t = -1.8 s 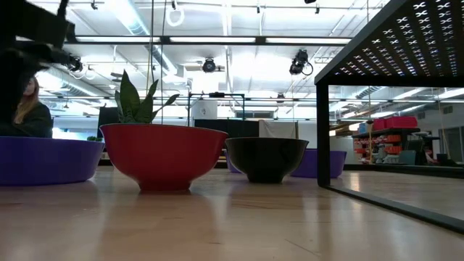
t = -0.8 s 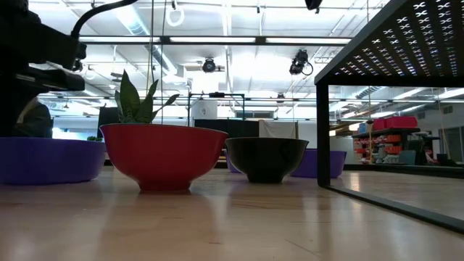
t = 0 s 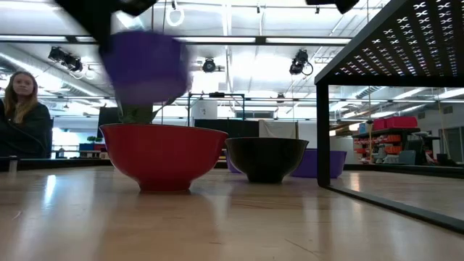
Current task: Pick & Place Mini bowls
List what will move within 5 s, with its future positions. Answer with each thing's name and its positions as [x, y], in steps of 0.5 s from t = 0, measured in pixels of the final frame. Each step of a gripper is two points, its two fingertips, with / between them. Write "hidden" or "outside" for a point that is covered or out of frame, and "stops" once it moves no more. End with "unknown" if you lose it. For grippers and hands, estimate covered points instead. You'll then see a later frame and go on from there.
large purple bowl: [145, 67] [252, 6] [255, 6] [260, 8] [267, 4] [303, 1] hidden hidden [376, 12] [377, 28] [376, 28]
robot's left gripper: [116, 49]/[116, 49] outside outside outside outside outside outside [210, 10]/[220, 5] [196, 53]/[206, 49] [202, 70]/[214, 62] [203, 69]/[215, 61]
robot's right gripper: [313, 3]/[306, 13] outside outside outside outside outside outside outside outside [382, 38]/[382, 38] [390, 35]/[388, 38]

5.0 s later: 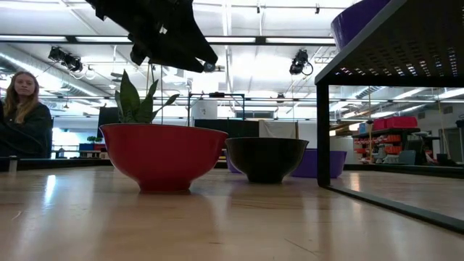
robot's left gripper: [203, 69]/[215, 61] [203, 69]/[215, 61] [203, 69]/[215, 61] [204, 68]/[216, 59] [220, 85]/[231, 79] [232, 90]/[239, 84] [235, 88]/[241, 81] stops
robot's right gripper: [390, 35]/[388, 38] [408, 11]/[401, 22] outside outside [316, 73]/[316, 76] [318, 119]/[315, 120] [324, 144]/[316, 142] [323, 159]/[316, 156] [316, 163]/[313, 161] [318, 160]/[318, 159] [327, 104]/[327, 104]

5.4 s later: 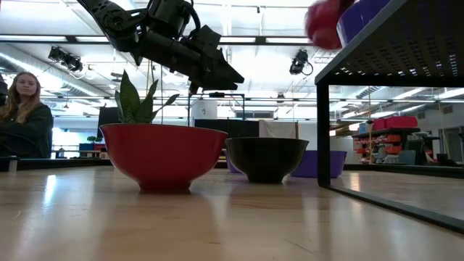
red mini bowl: [331, 23] hidden hidden hidden hidden hidden hidden hidden hidden hidden [373, 4]
robot's left gripper: [236, 87]/[242, 80] [236, 87]/[242, 81] [235, 87]/[241, 82] [235, 88]/[241, 83] [235, 88]/[241, 83] [235, 88]/[241, 83] [235, 88]/[241, 83] [235, 88]/[241, 82] [233, 89]/[240, 84] [232, 89]/[239, 84] [230, 95]/[237, 90]
robot's right gripper: [338, 15]/[337, 16] outside outside outside outside outside outside outside outside outside outside

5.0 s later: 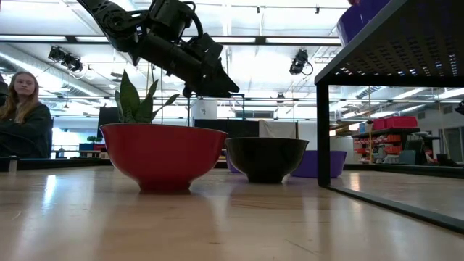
robot's left gripper: [230, 95]/[237, 90] [227, 97]/[235, 93] [227, 97]/[234, 93] [227, 97]/[234, 93] [227, 97]/[235, 93] [227, 97]/[235, 93] [228, 97]/[236, 92] [228, 97]/[236, 92] [228, 97]/[236, 92] [228, 97]/[236, 92] [244, 72]/[250, 67]

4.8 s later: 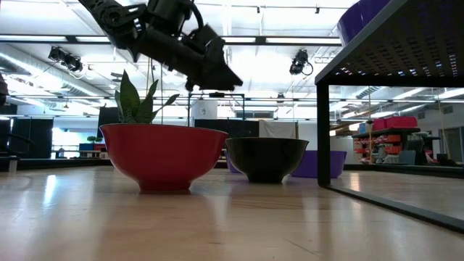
black mini bowl: hidden hidden hidden hidden hidden hidden hidden hidden hidden [71, 95] [210, 33]
robot's left gripper: [234, 87]/[241, 82] [250, 44]/[256, 44] [145, 14]/outside outside outside outside outside outside outside [72, 66]/[71, 66] [208, 4]/[208, 4]

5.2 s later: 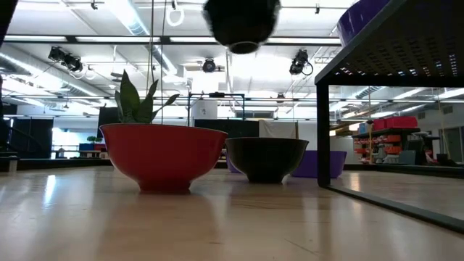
black mini bowl: [242, 20] [284, 12] [288, 10] [295, 12] [313, 20] hidden hidden hidden hidden hidden hidden
robot's left gripper: [234, 6]/[234, 6] outside outside outside outside outside outside stops
robot's right gripper: outside outside [314, 10]/[303, 11] [315, 6]/[311, 8] [335, 19]/[335, 19] outside outside stops

